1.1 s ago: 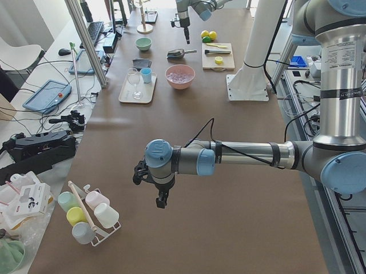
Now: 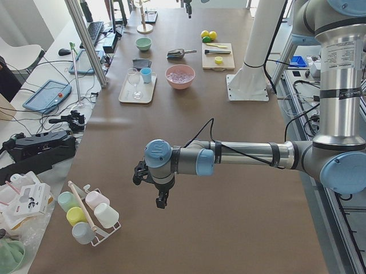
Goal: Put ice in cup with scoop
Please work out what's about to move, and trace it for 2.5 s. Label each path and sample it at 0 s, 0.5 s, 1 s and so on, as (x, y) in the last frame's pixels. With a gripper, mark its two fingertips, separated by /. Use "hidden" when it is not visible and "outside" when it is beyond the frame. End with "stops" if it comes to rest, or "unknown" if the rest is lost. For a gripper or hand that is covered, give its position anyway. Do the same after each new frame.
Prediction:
robot's right gripper: (190, 18)/(188, 13) (191, 6)/(190, 1) (188, 2)/outside stops

